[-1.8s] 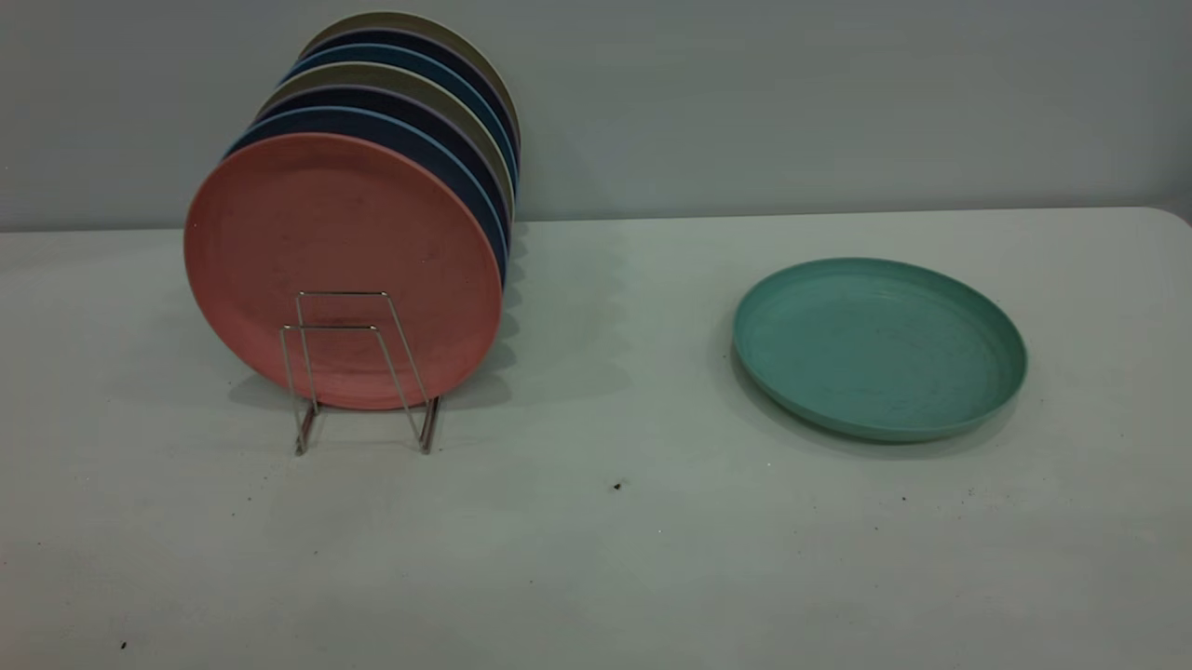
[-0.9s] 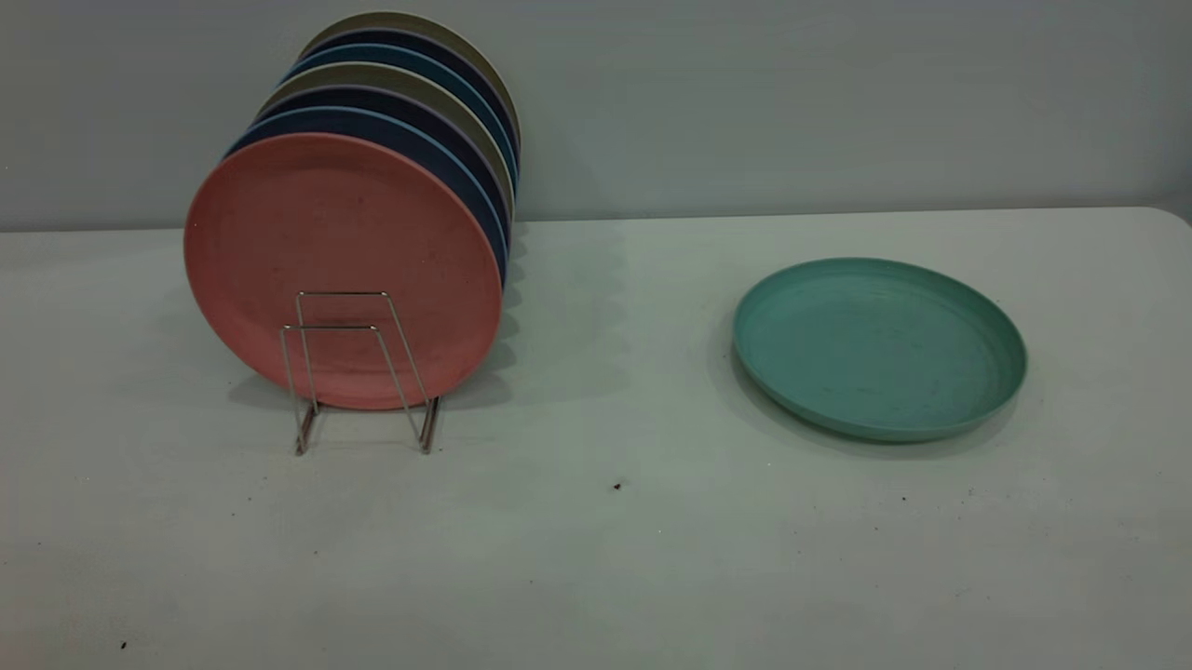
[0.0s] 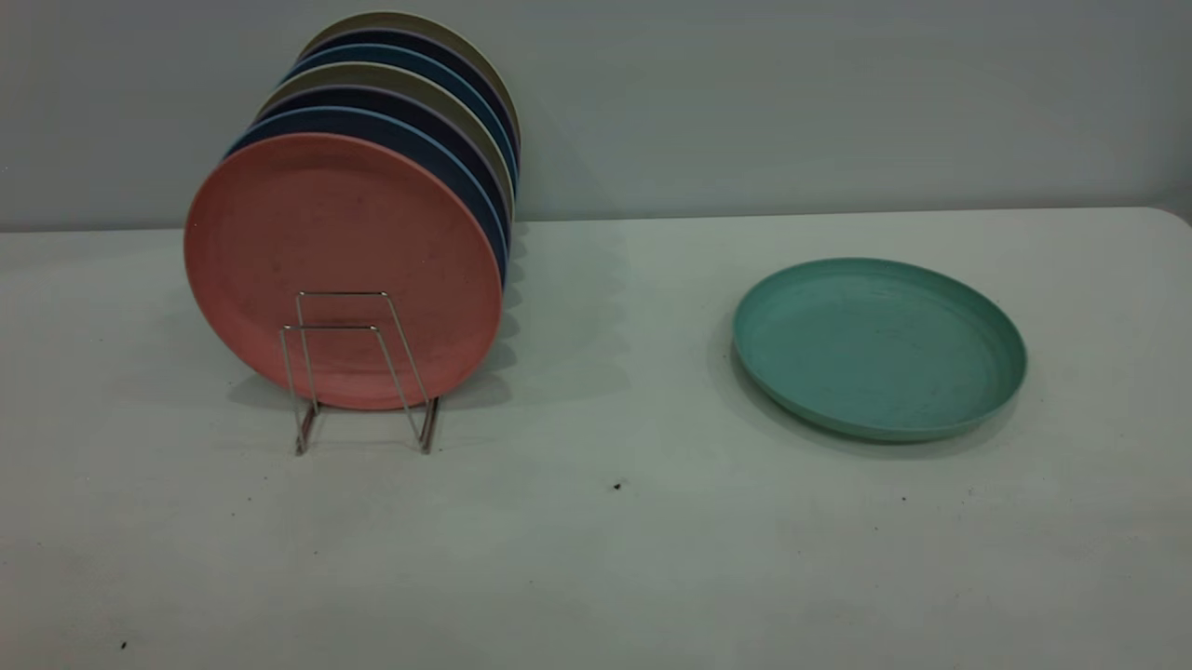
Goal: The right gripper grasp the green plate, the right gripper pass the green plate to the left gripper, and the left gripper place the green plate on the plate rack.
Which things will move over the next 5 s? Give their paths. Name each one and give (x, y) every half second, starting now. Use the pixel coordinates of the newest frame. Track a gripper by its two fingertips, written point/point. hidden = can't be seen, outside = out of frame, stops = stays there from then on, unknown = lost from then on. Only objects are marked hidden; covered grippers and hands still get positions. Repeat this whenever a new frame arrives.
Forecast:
green plate: (879, 348) (879, 348) (879, 348) (879, 348) (879, 348) (879, 348) (839, 349) (738, 312) (678, 295) (672, 278) (672, 158)
robot's left gripper: outside outside outside (349, 182)/(422, 178) (479, 260)/(550, 256) (478, 254)/(550, 250) (478, 252)/(550, 248) (499, 305)/(572, 290) (530, 310)/(571, 299) (547, 297)/(556, 295) (519, 143)/(525, 147)
robot's right gripper: outside outside (1108, 226)/outside (1026, 279)/(1098, 299) (1036, 318)/(1087, 351) (991, 344)/(1030, 375) (951, 377)/(956, 381) (868, 317)/(869, 318) (799, 302)/(800, 302) (778, 255)/(802, 280) outside

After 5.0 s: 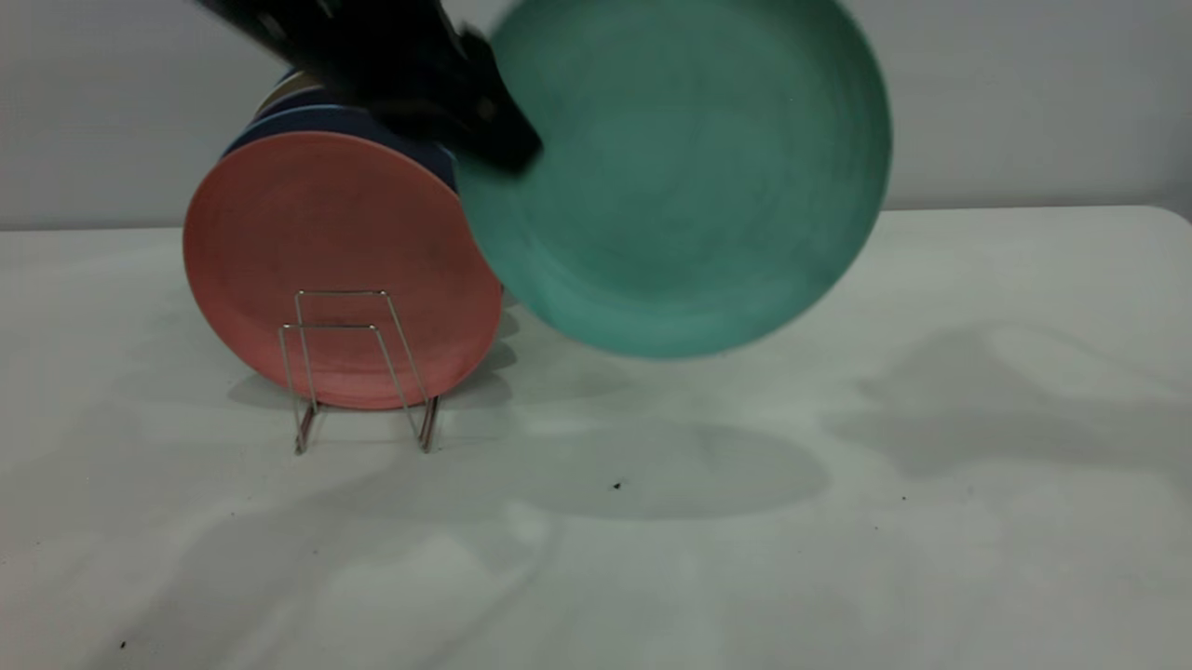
green plate: (672, 158) (570, 92) (345, 83) (231, 87) (187, 120) (207, 145) (236, 169) (253, 199) (277, 231) (266, 259) (255, 286)
robot's left gripper: (519, 143)/(525, 147) (427, 16)/(432, 22) outside outside outside (105, 29)/(106, 39) (134, 74)/(135, 83) (157, 130)/(158, 139) (180, 155)/(182, 168) (179, 149)/(184, 182) (192, 147)/(199, 182)

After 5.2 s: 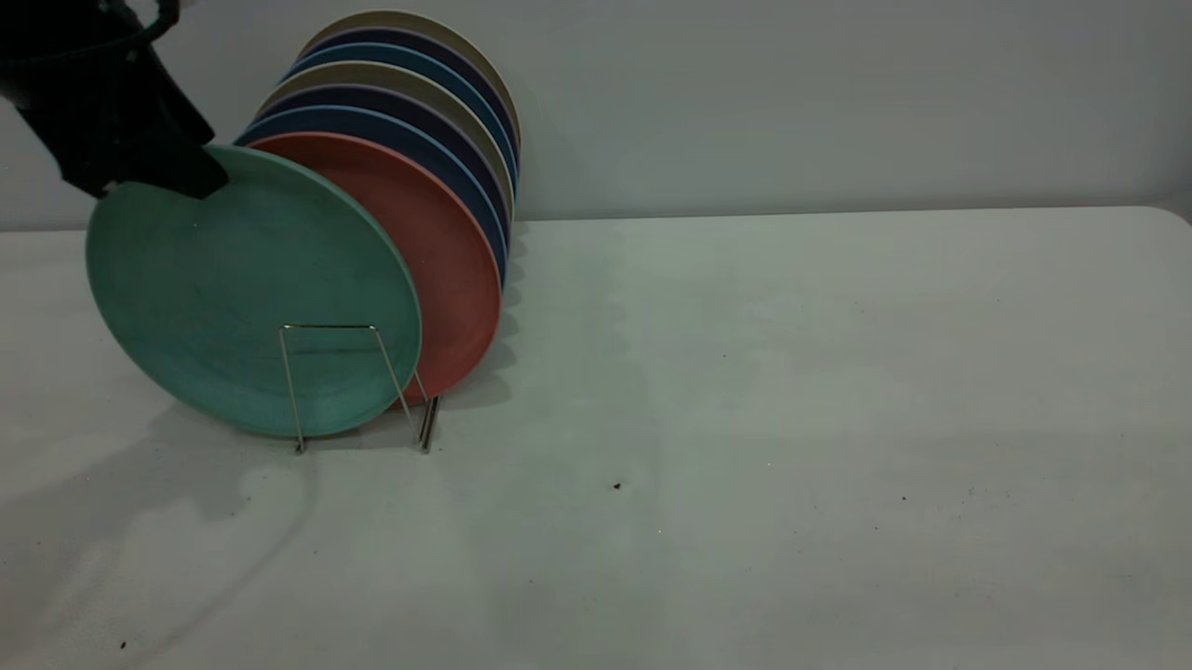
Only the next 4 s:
green plate: (253, 290) (255, 294) (313, 298) (325, 301) stops
robot's left gripper: (207, 138)/(218, 181) (225, 149)/(236, 200) (299, 135)/(309, 189) outside outside outside outside outside outside

